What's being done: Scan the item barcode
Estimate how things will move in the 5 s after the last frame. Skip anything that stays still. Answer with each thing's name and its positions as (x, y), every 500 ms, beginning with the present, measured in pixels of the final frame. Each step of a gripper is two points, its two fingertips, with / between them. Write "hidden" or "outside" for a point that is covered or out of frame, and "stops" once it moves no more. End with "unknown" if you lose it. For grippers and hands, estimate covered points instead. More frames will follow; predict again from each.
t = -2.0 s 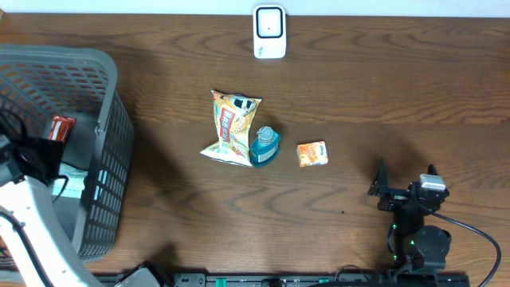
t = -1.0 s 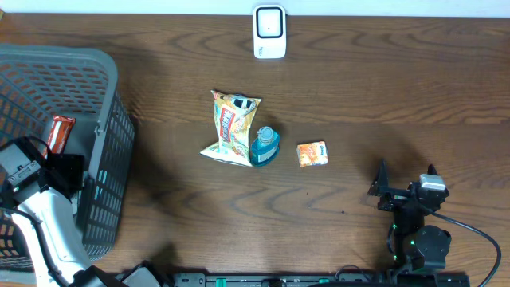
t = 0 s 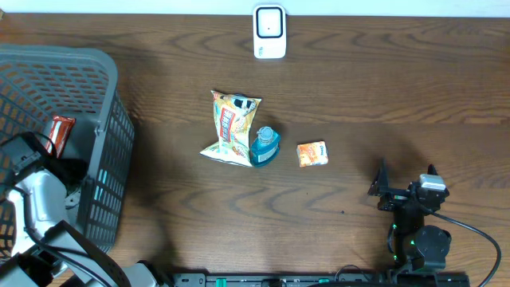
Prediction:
light teal wipes packet: (65, 179) (65, 179) (65, 179) (65, 179) (65, 179) (65, 179) (65, 178) (66, 177) (65, 173) (54, 167) (64, 173)
robot's left gripper: (81, 178)/(83, 160) (72, 166)/(75, 149) (71, 159)/(73, 148) (87, 171)/(88, 170) (62, 167)/(64, 145) (73, 177)/(76, 154) (69, 170)/(72, 154) (69, 164)/(71, 158) (64, 158)/(65, 156) (13, 123)/(13, 121) (16, 148)/(21, 114)

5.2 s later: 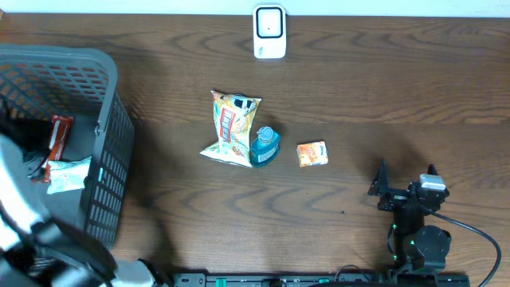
light teal wipes packet: (69, 175) (69, 175) (68, 175) (68, 174) (68, 172) (51, 150) (131, 95) (243, 69) (330, 111) (348, 137) (345, 144)
robot's left gripper: (46, 152)/(52, 122) (69, 160)/(75, 133) (72, 159)/(76, 143) (66, 170)/(72, 148) (72, 165)/(73, 162) (34, 138)/(35, 134) (50, 54)/(52, 50) (256, 36)/(259, 34) (360, 98)/(364, 98) (362, 122)/(365, 122) (363, 128)/(366, 128)

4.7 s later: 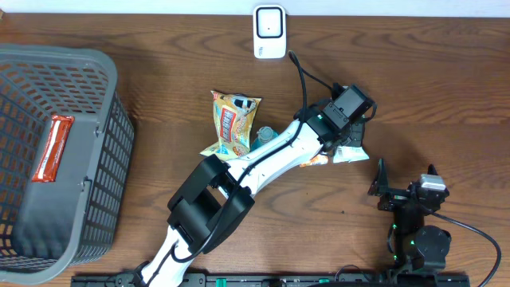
light teal wipes packet: (350, 140) (341, 147) (320, 148) stops
small orange packet: (312, 154) (311, 153) hidden hidden (277, 151) stops
blue mouthwash bottle: (265, 147) (265, 147) (265, 147) (252, 152) stops
robot's left gripper: (365, 124)/(368, 124) (358, 134)/(361, 135) (332, 135)/(335, 136) (312, 126)/(349, 134) (245, 32)/(301, 36) (11, 122)/(37, 72) (42, 155)/(55, 116) (53, 126)/(56, 122) (62, 148)/(63, 147) (66, 143)/(67, 142) (46, 140)/(47, 139)

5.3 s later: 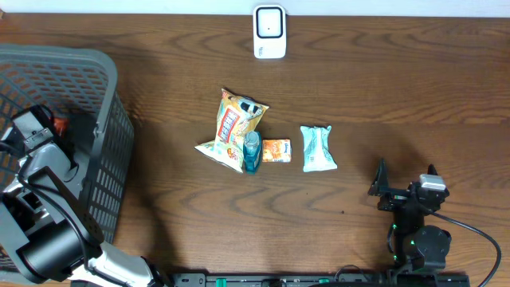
red wrapped snack bar: (55, 150) (63, 155) (72, 159) (72, 158) (66, 154) (31, 134) (75, 115) (147, 101) (250, 120) (312, 157) (321, 181)
robot's left gripper: (48, 150)/(49, 148) (65, 155)/(65, 153) (29, 136)/(44, 106) (63, 150)/(88, 128) (72, 138)/(73, 137) (2, 100)/(3, 98) (20, 96)/(21, 95) (156, 81)/(158, 81) (286, 99)/(288, 99) (330, 146)/(332, 146) (324, 122)/(362, 140)

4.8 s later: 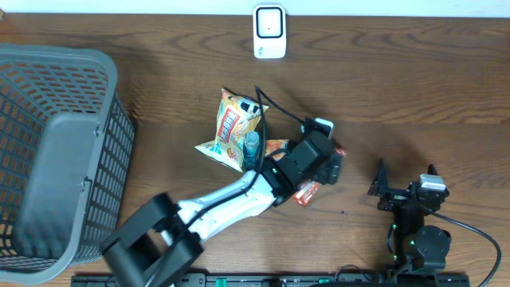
red wrapped snack bar: (320, 176) (324, 187) stops
robot's left gripper: (327, 142)/(355, 154) (300, 39)/(353, 61) outside outside/(97, 19) outside/(45, 112) outside/(11, 264) outside/(5, 274) outside outside outside outside
robot's right gripper: (383, 160)/(426, 165) (383, 160)/(426, 165) (383, 160)/(426, 165) (367, 162)/(404, 161) (320, 217)/(331, 190) (323, 207)/(335, 184) (296, 155)/(322, 149) (277, 138)/(305, 138) (279, 138)/(301, 142) (274, 139)/(291, 141) (280, 151)/(286, 151)

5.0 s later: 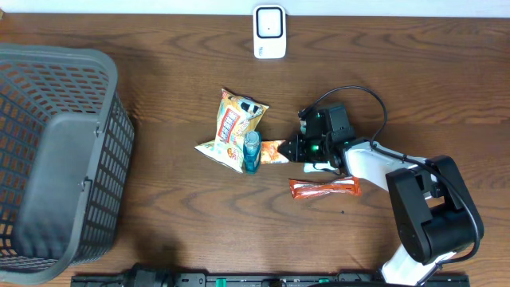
small orange packet: (275, 151) (287, 154) (298, 157) (308, 164) (315, 173) (316, 179) (316, 181) (318, 177) (322, 169) (325, 161) (316, 81)
robot's left gripper: outside outside outside (94, 170)/(145, 178) (147, 159)/(188, 164) (154, 166)/(194, 171) (147, 170)/(186, 168) (150, 160)/(188, 158) (147, 160)/(186, 156) stops
robot's right gripper: (280, 151)/(286, 151) (296, 151)/(296, 151) (310, 156)/(310, 156) (322, 167)/(322, 167) (328, 175)/(328, 175) (329, 182)/(329, 182) (329, 184)/(329, 184) (329, 184)/(329, 184) (329, 182)/(329, 182) (338, 163)/(338, 163) (329, 83)/(329, 83)

